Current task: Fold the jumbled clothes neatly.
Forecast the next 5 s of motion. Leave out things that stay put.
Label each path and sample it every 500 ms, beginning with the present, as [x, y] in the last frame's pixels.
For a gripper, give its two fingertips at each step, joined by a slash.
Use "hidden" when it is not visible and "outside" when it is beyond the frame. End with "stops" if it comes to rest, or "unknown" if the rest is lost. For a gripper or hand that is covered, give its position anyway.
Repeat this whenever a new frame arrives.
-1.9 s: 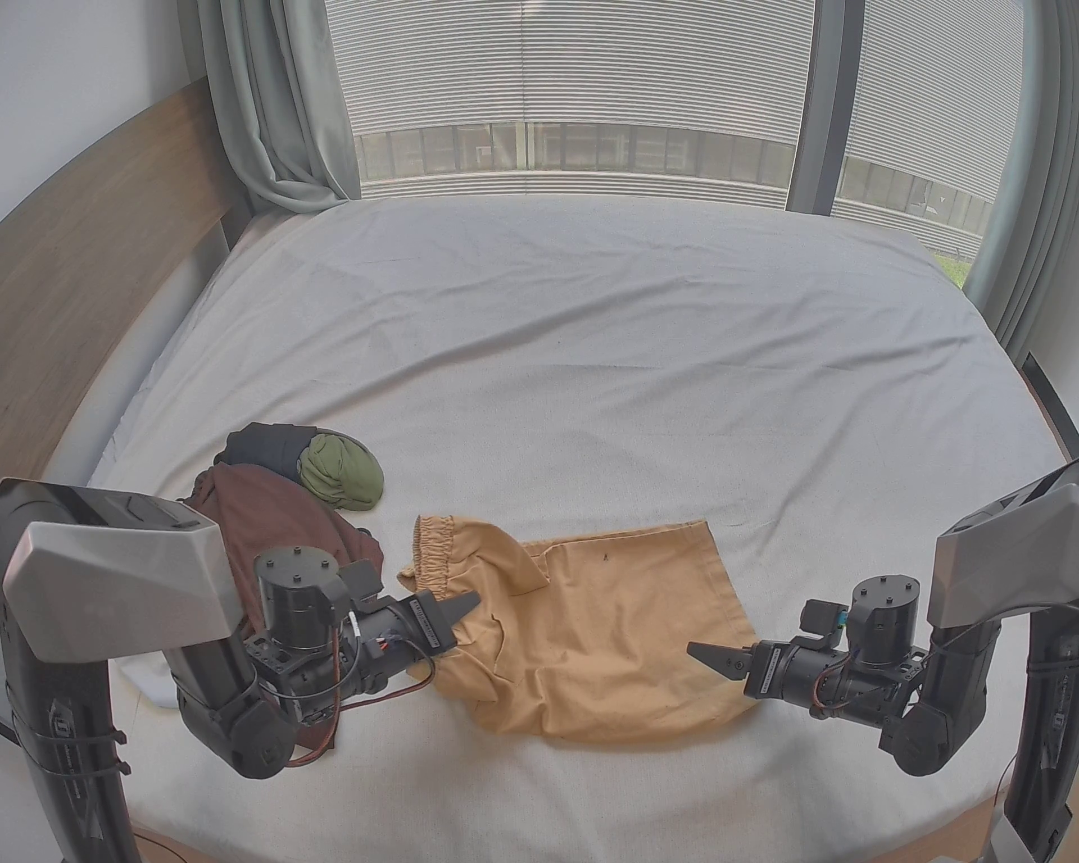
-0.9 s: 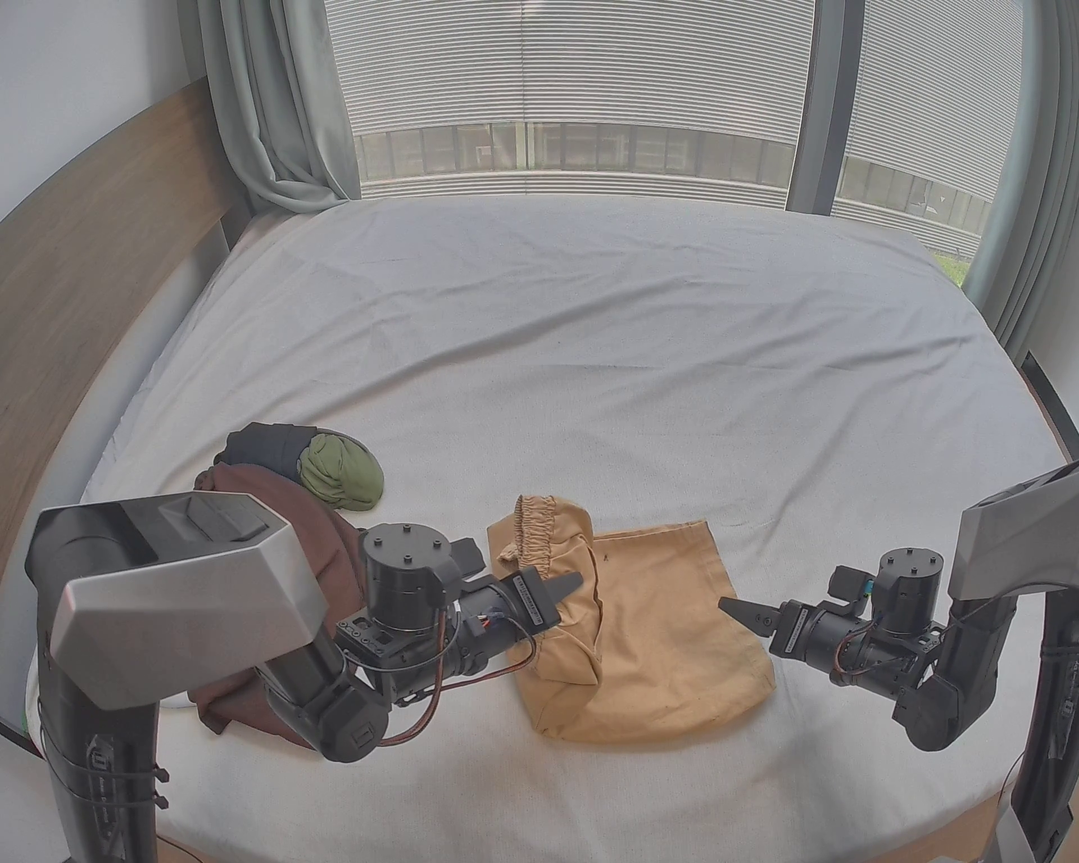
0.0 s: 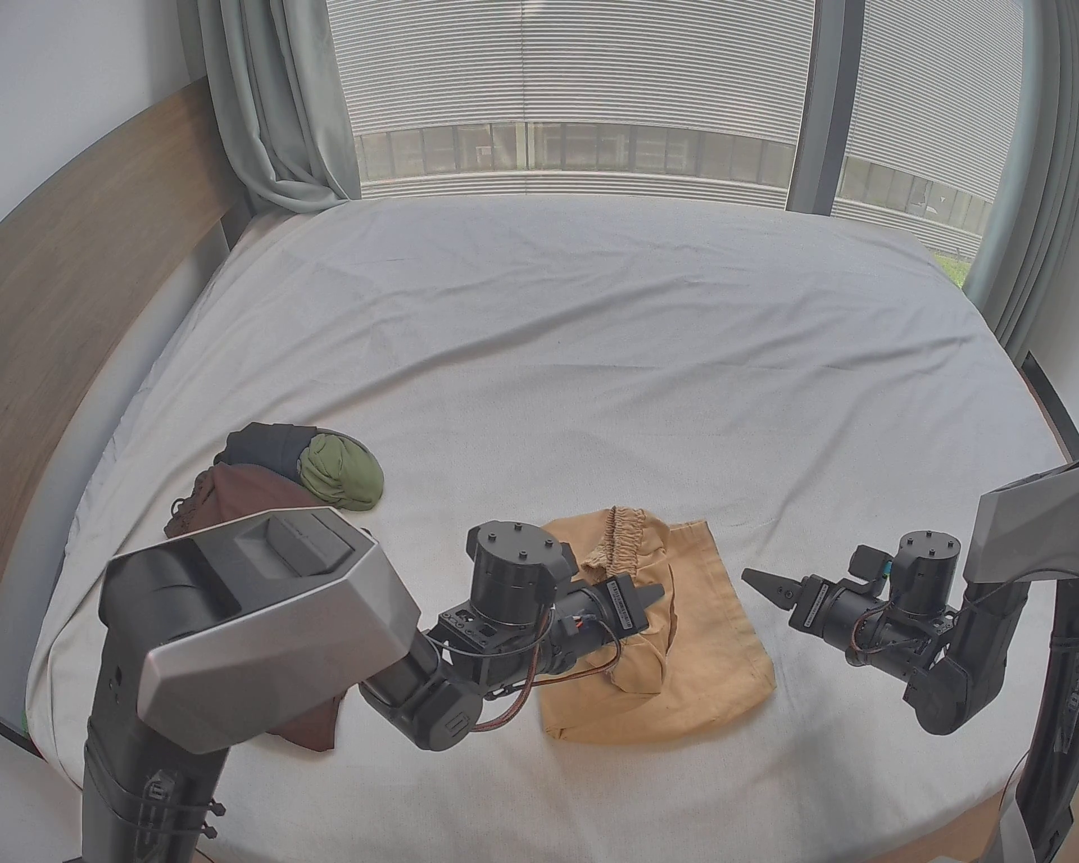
robot's left gripper: [650, 590]/[659, 586] [670, 595]/[679, 592] [626, 612]/[695, 588] [574, 618]/[645, 602] [460, 603]/[528, 597] [363, 588]/[433, 611] [356, 613]/[425, 638] [360, 623]/[428, 648] [360, 625]/[428, 650] stops
robot's right gripper: [748, 570]/[794, 587] [749, 568]/[794, 586] [748, 569]/[793, 586] [744, 574]/[789, 591] [724, 568]/[770, 583] [708, 564]/[753, 578] [726, 580]/[730, 581] [750, 564]/[754, 565] [734, 559]/[771, 573] [744, 614]/[795, 625] [727, 645]/[777, 658]

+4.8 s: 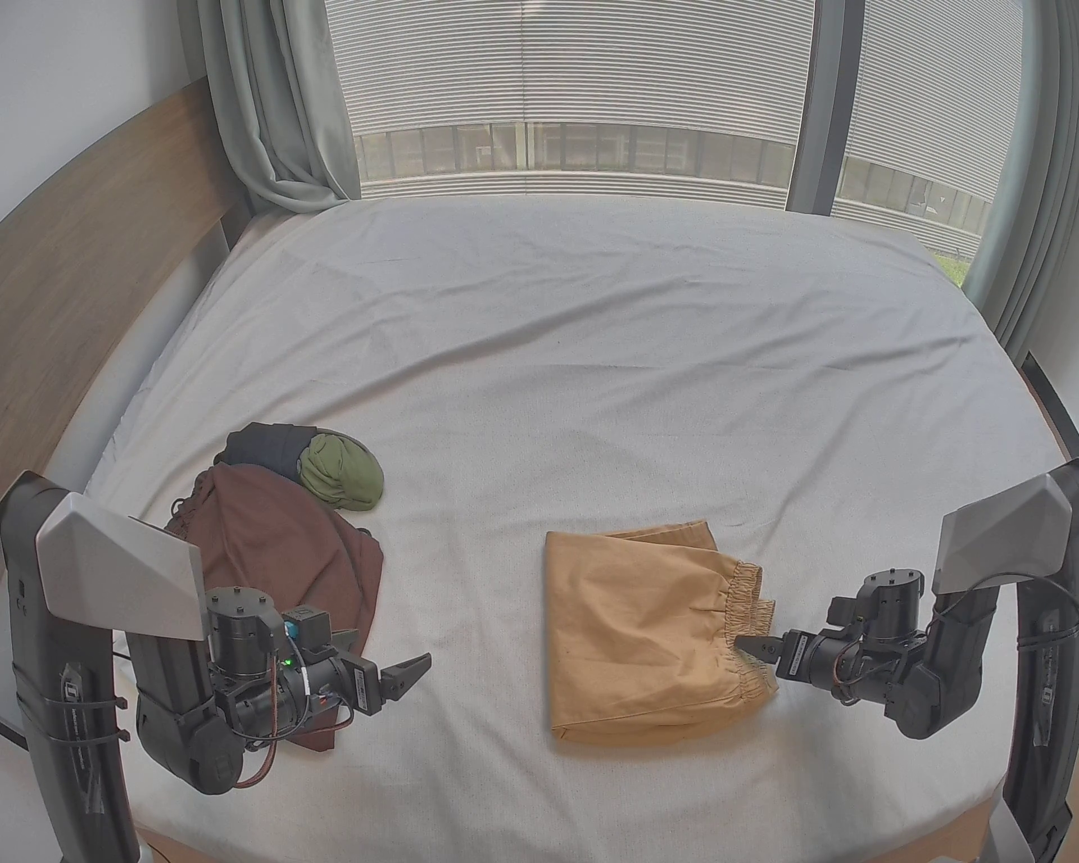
tan shorts: [654, 634] [652, 634] [651, 634] [645, 633] [639, 632] [636, 590] [632, 550] [623, 521] [615, 496] [603, 466] [587, 456]
robot's right gripper: [739, 637]/[790, 648] [703, 651]/[753, 666] [705, 651]/[732, 659] [704, 651]/[713, 654] [693, 627]/[700, 630] [690, 560]/[695, 563] [676, 505]/[680, 510] [670, 475]/[674, 481] [658, 440]/[662, 446] [642, 404]/[647, 411] [620, 394]/[626, 401]

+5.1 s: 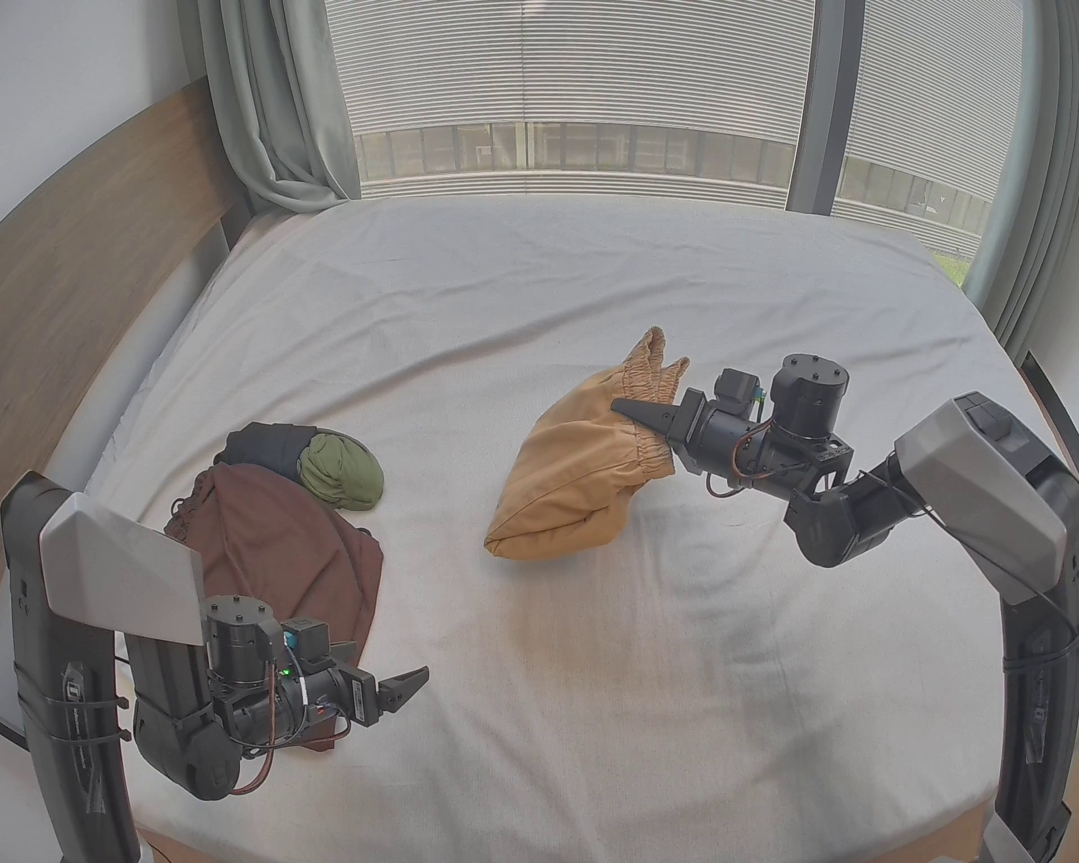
tan shorts: [583, 455] [588, 501] [597, 509] [605, 517] stops
robot's left gripper: [357, 644]/[425, 670] [358, 646]/[425, 672] [358, 645]/[426, 671] [358, 643]/[426, 669] [358, 641]/[426, 667] [357, 639]/[425, 664] [356, 636]/[424, 662] [357, 611]/[425, 633] [351, 574]/[426, 617] [304, 595]/[378, 674] [237, 647]/[307, 744]
robot's right gripper: [617, 402]/[622, 409] [633, 457]/[639, 462] [663, 498]/[668, 503] [662, 514]/[682, 527] [709, 462]/[740, 486] [673, 449]/[706, 472] [647, 512]/[686, 525] [659, 481]/[698, 497] [745, 559]/[788, 545] [881, 595]/[926, 553] [958, 658]/[998, 599]

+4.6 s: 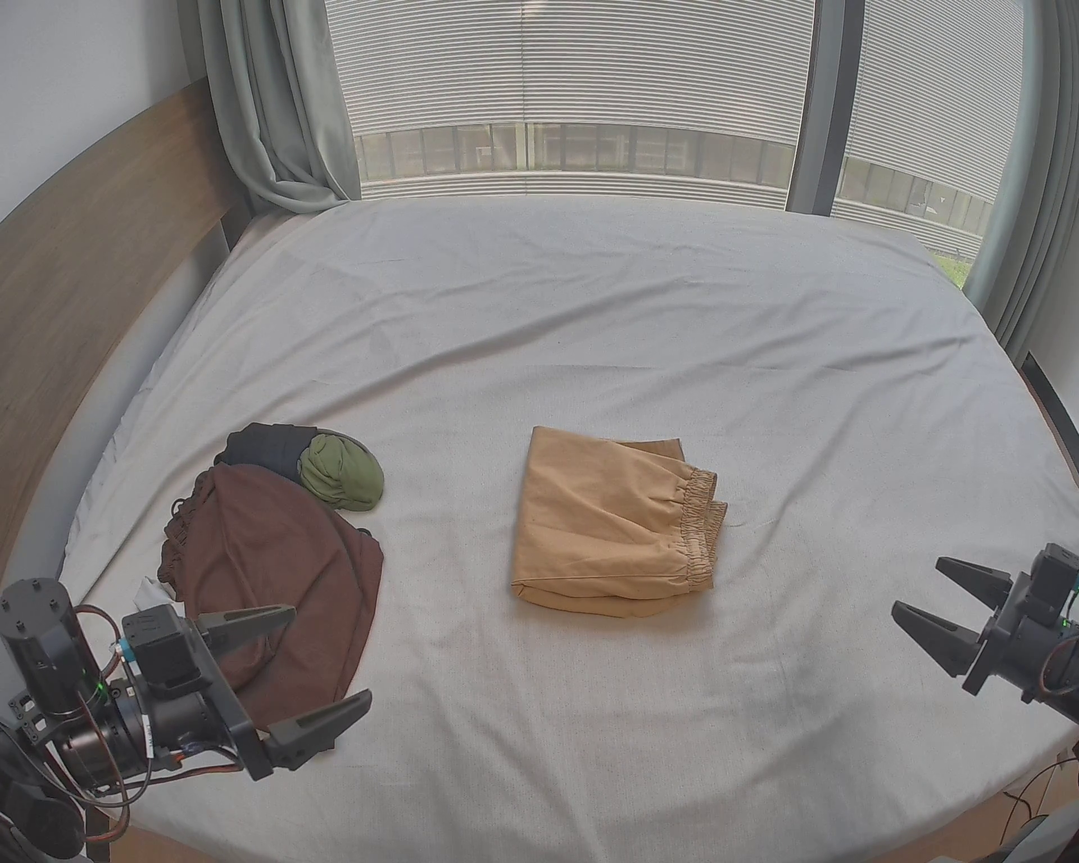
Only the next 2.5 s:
robot's left gripper: [293, 608]/[366, 690] [220, 659]/[290, 759] [148, 740]/[228, 848] [75, 722]/[157, 790] [56, 722]/[136, 772] [49, 721]/[127, 768]
robot's right gripper: [897, 600]/[941, 557] [975, 671]/[1012, 607] [1011, 749]/[1046, 667] [1027, 708]/[1078, 674] [1033, 705]/outside [1023, 715]/[1077, 679]

